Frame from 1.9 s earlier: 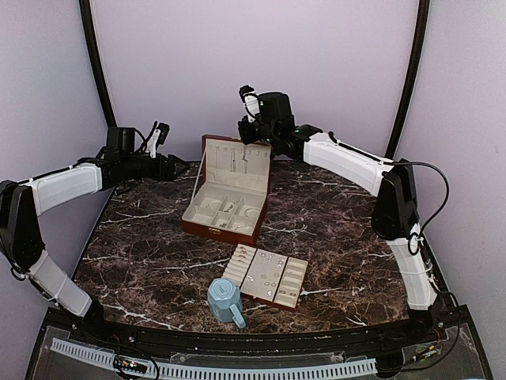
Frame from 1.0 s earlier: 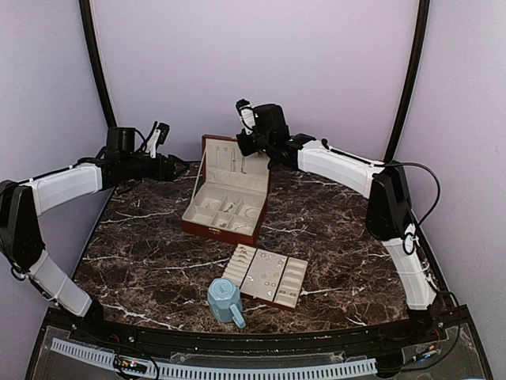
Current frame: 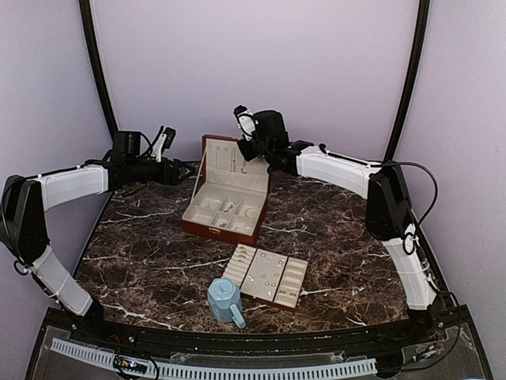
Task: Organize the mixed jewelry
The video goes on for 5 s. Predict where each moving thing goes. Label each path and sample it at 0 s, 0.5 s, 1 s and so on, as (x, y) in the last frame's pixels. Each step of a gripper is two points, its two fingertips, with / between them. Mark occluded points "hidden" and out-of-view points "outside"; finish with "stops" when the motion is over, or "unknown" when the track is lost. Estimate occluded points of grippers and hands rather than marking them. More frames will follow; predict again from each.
robot's left gripper: (182, 168)/(195, 171) (199, 175)/(212, 178) (195, 170)/(209, 172) (189, 182)/(205, 182) (188, 194)/(202, 193) (187, 202)/(198, 202) (183, 196)/(196, 196) (181, 201)/(196, 202) (181, 204)/(195, 205) (182, 208)/(191, 209) (182, 209)/(190, 209)
robot's right gripper: (245, 137)/(246, 137) (243, 139)/(243, 138) (238, 145)/(239, 145) (238, 141)/(239, 141) (240, 146)/(240, 145) stops

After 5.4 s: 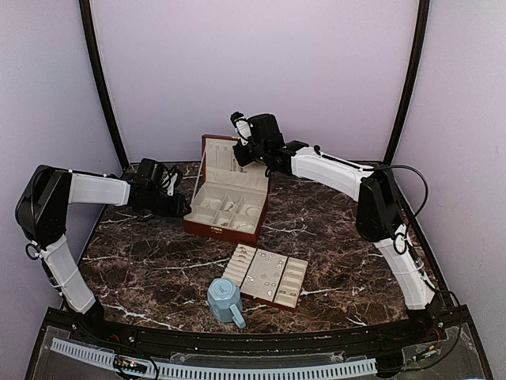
robot's left gripper: (181, 210)/(190, 210) (186, 211)/(189, 211) (186, 211)/(189, 211) (186, 210)/(189, 210) (186, 210)/(188, 210) (187, 211)/(189, 211) (187, 211)/(189, 211) (187, 211)/(189, 211) (189, 212)/(191, 212) (195, 217)/(201, 216) (195, 214)/(205, 213)
robot's right gripper: (240, 146)/(240, 145) (239, 146)/(240, 145) (241, 145)/(241, 145) (245, 146)/(245, 146) (244, 146)/(244, 145) (241, 145)/(242, 145) (240, 144)/(241, 144) (238, 143)/(239, 142) (245, 146)/(246, 146) (252, 148)/(252, 148) (252, 148)/(253, 147)

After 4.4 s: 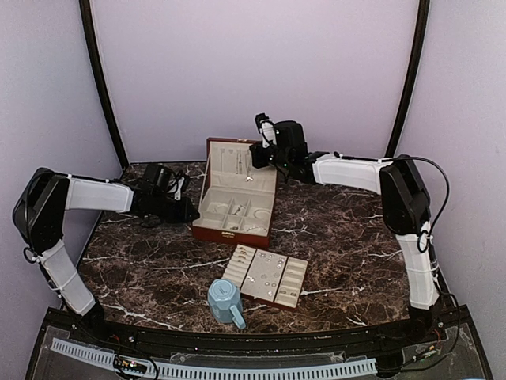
robot's left gripper: (195, 216)/(199, 216) (195, 214)/(204, 213) (194, 213)/(205, 212) (184, 202)/(198, 199) (157, 182)/(173, 179) (146, 178)/(163, 177) stops
robot's right gripper: (252, 148)/(252, 148) (252, 148)/(252, 147) (250, 148)/(254, 147) (245, 147)/(256, 144) (284, 167)/(298, 171) (290, 258)/(302, 264) (299, 278)/(307, 282) (296, 280)/(302, 283) (300, 282)/(305, 284) (299, 285)/(304, 287) (299, 287)/(303, 288)

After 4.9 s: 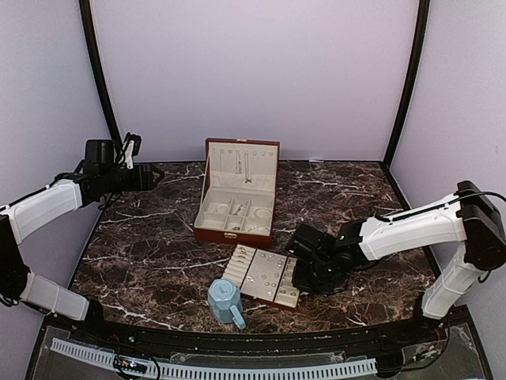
beige ring and earring tray: (265, 276) (267, 277) (272, 276) (284, 268) (286, 257) (284, 245) (272, 225) (256, 208) (247, 205) (242, 206) (239, 207)
robot's right gripper: (299, 287)/(303, 288) (303, 287)/(304, 288) (308, 281)/(309, 281) (323, 268)/(325, 268) (334, 268)/(335, 268) (328, 247)/(329, 247) (310, 226)/(312, 226) (291, 207)/(292, 207) (284, 208)/(285, 208) (276, 210)/(277, 211) (273, 211)/(274, 212)

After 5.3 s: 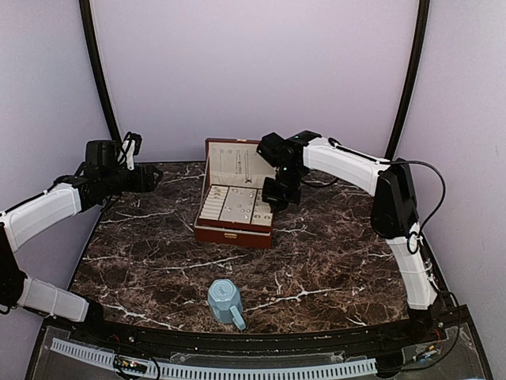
robot's right gripper: (273, 212)/(274, 212) (272, 211)/(273, 212) (271, 213)/(272, 213) (270, 213)/(271, 213) (272, 213)/(273, 214) (269, 215)/(270, 215) (270, 214)/(271, 215) (271, 214)/(272, 215) (267, 215)/(274, 217) (278, 183)/(300, 188) (287, 140)/(305, 149)

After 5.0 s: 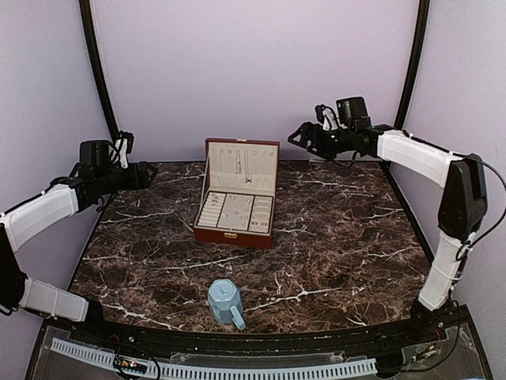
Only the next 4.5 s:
red-brown jewelry box: (236, 194) (236, 194) (236, 199) (234, 211) stops
robot's left gripper: (138, 172)/(156, 171) (131, 166)/(151, 165) (131, 166)/(150, 165) (131, 166)/(150, 165) (129, 164)/(149, 164) (129, 165)/(149, 165) (128, 165)/(147, 164) (122, 200)/(143, 196) (98, 215)/(119, 209) (101, 208)/(124, 205)
robot's right gripper: (288, 140)/(307, 149) (271, 143)/(285, 146) (262, 148)/(268, 151) (258, 186)/(267, 186) (245, 208)/(250, 208) (243, 216)/(248, 216) (243, 218)/(248, 218) (269, 189)/(288, 190) (377, 176)/(397, 185) (398, 185)/(421, 193)

